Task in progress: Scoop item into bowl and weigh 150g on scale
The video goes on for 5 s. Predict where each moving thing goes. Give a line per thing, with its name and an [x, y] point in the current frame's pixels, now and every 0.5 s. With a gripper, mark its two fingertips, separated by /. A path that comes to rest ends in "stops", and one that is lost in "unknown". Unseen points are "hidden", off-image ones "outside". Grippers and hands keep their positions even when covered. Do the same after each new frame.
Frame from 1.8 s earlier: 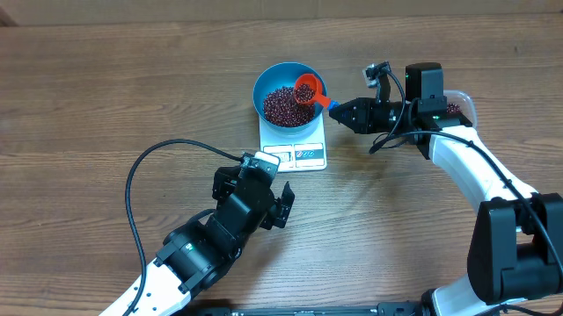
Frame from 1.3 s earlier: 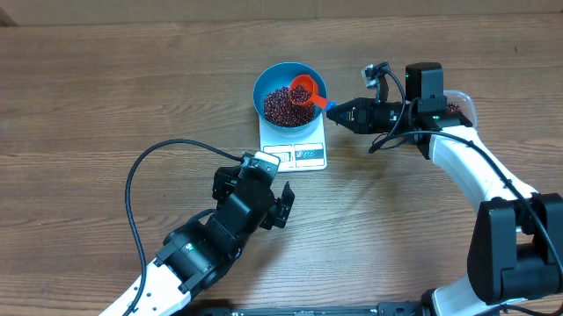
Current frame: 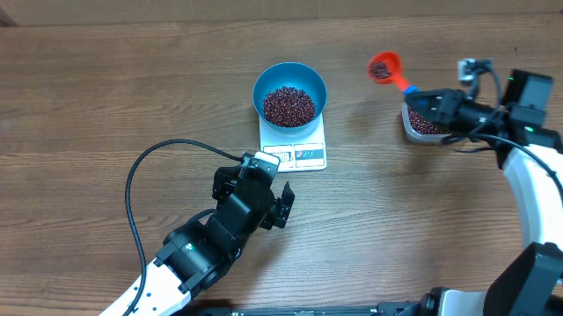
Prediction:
red measuring scoop with blue handle: [391, 73] [433, 90] [451, 102] [464, 113] [459, 112] [453, 113] [445, 116] [439, 120] [432, 125] stops
robot's right gripper: [411, 99]/[411, 99] [451, 116]/[451, 116] [459, 131]/[459, 131] [471, 135]/[471, 135] [460, 133]/[460, 133] [453, 133]/[453, 133] [460, 130]/[460, 130] [445, 133]/[445, 133] [426, 133]/[433, 138] [420, 137]/[445, 154] [417, 142]/[459, 156]

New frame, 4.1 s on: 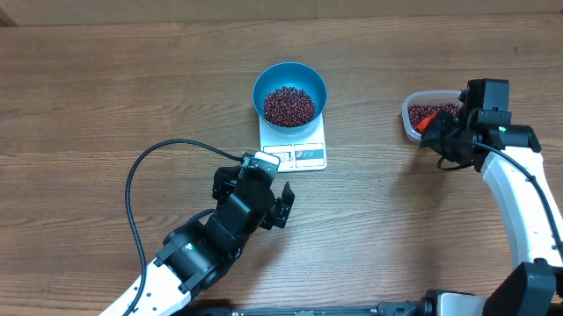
robot's left gripper: [241, 169]/[286, 185] [241, 169]/[286, 185] [241, 169]/[286, 185] [241, 169]/[286, 185] [241, 169]/[286, 185] [241, 169]/[286, 185] [241, 169]/[286, 185] [241, 169]/[286, 185] [246, 168]/[290, 182] [254, 176]/[296, 180] [254, 178]/[296, 179]
robot's right gripper: [425, 135]/[434, 140] [420, 137]/[449, 157] [416, 145]/[460, 154] [419, 154]/[464, 155] [429, 153]/[479, 153] stops

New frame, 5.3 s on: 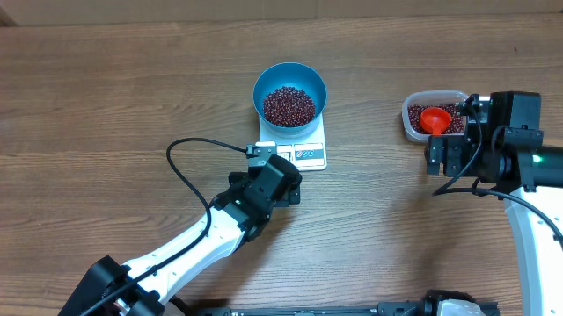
robot's left gripper: [249, 177]/[290, 176] [255, 172]/[296, 172] [259, 172]/[300, 175] [259, 172]/[300, 175] [260, 173]/[301, 176] [261, 173]/[301, 176] [255, 178]/[296, 183] [213, 171]/[257, 179] [165, 170]/[214, 177] [162, 182]/[209, 186] [153, 184]/[201, 186]

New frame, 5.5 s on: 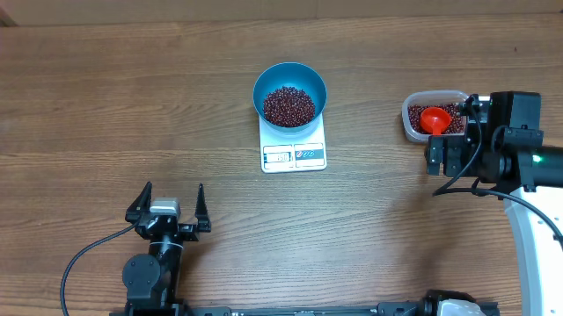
robot's right gripper: [429, 153]/[479, 153] [429, 153]/[479, 153] [429, 153]/[479, 153] [429, 153]/[479, 153] [430, 121]/[481, 119] [430, 120]/[487, 111] [424, 147]/[482, 138] [418, 159]/[472, 150] [415, 161]/[469, 152] [416, 168]/[470, 160] [408, 175]/[459, 167]

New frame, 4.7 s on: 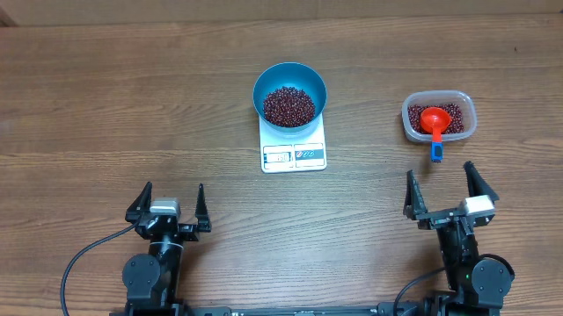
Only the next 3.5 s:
robot's right gripper: [412, 172]/[465, 164] [406, 179]/[455, 172] [422, 174]/[470, 176] stops

